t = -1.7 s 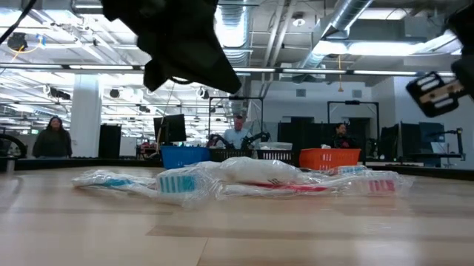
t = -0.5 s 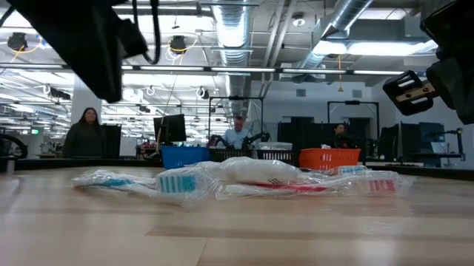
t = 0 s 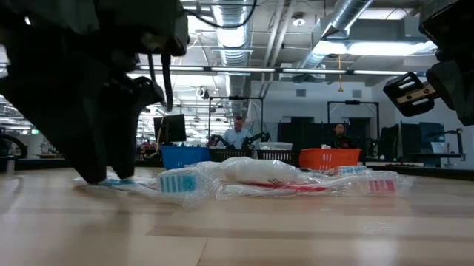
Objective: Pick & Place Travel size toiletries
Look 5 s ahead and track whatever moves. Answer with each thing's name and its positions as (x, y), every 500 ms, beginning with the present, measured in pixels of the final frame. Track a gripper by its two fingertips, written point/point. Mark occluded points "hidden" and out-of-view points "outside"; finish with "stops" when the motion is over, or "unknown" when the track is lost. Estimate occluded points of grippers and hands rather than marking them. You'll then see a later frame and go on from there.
wrapped blue and white toothbrush: (142, 185) (139, 184) (136, 183) (133, 183) (196, 43) hidden hidden hidden hidden hidden hidden
robot's left gripper: (129, 175)/(103, 179) (154, 165)/(134, 171) (155, 182)/(136, 190) (137, 192)/(134, 193) (212, 42)/(213, 40) outside outside outside outside outside outside
robot's right gripper: (468, 120)/(468, 120) (468, 120)/(468, 120) (468, 120)/(468, 120) (466, 117)/(466, 117) (458, 95)/(458, 95) outside outside outside outside outside outside

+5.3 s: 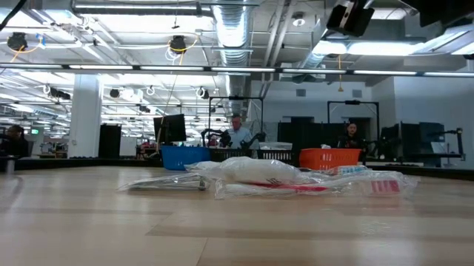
wrapped blue and white toothbrush: hidden hidden hidden hidden hidden hidden hidden hidden hidden (330, 112) (327, 132)
robot's right gripper: outside outside outside outside outside outside outside outside (310, 52)/(310, 53) (327, 117)/(327, 117) (329, 136)/(329, 136)

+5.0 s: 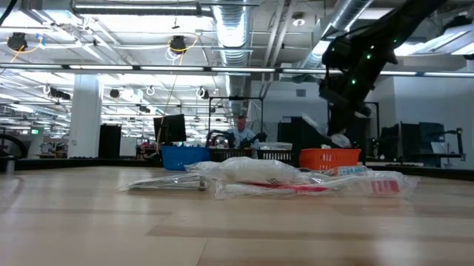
wrapped blue and white toothbrush: (327, 132) (321, 143) (320, 147) (318, 151) hidden hidden hidden hidden hidden hidden hidden
wrapped toothbrush with light blue bristles: (318, 174) (318, 174) (318, 174) (318, 174) (318, 174) (318, 174) (318, 174) (318, 174) (318, 174) (312, 174) (307, 174)
robot's right gripper: (329, 136)/(329, 136) (327, 151)/(327, 151) (321, 153)/(324, 153) (323, 127)/(330, 127) (342, 143)/(342, 143) (339, 150)/(339, 150) (331, 147)/(331, 147) (367, 140)/(367, 140) (371, 178)/(365, 167) (337, 176)/(330, 157) (322, 174)/(318, 159)

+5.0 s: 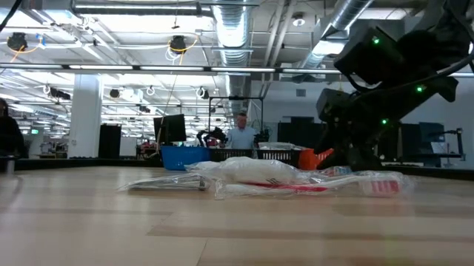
wrapped toothbrush with light blue bristles: (307, 174) (310, 174) (307, 174) (302, 174) (298, 174) (298, 174) (298, 174) (298, 174) (290, 174) (281, 174) hidden
robot's right gripper: (322, 174)/(318, 159) (333, 181)/(328, 166) (327, 181)/(320, 167) (318, 174)/(313, 162) (308, 169)/(305, 161) (304, 170)/(301, 163) (305, 171)/(301, 164) (299, 171)/(295, 162) (305, 175)/(296, 161) (288, 180)/(283, 168) (283, 178)/(280, 170)

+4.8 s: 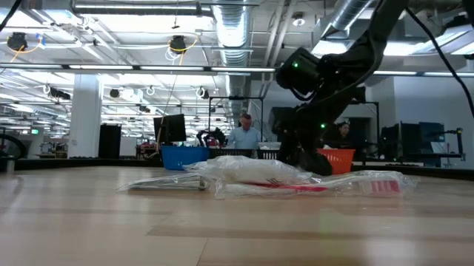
robot's right gripper: (281, 173)/(277, 164) (280, 174)/(278, 169) (279, 170)/(279, 169) (283, 167)/(283, 167) (285, 103)/(285, 103) (301, 28)/(301, 28) outside outside outside outside outside

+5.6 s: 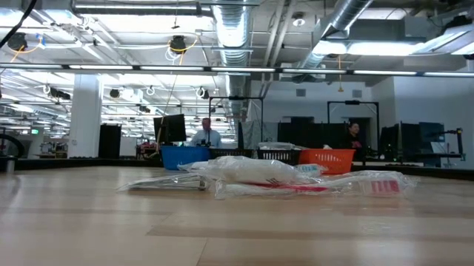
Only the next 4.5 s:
robot's left gripper: outside outside outside outside outside outside outside outside outside (280, 42)/(280, 42)
robot's right gripper: outside outside outside outside outside outside outside outside (339, 40)/(339, 40) (401, 93)/(395, 98)

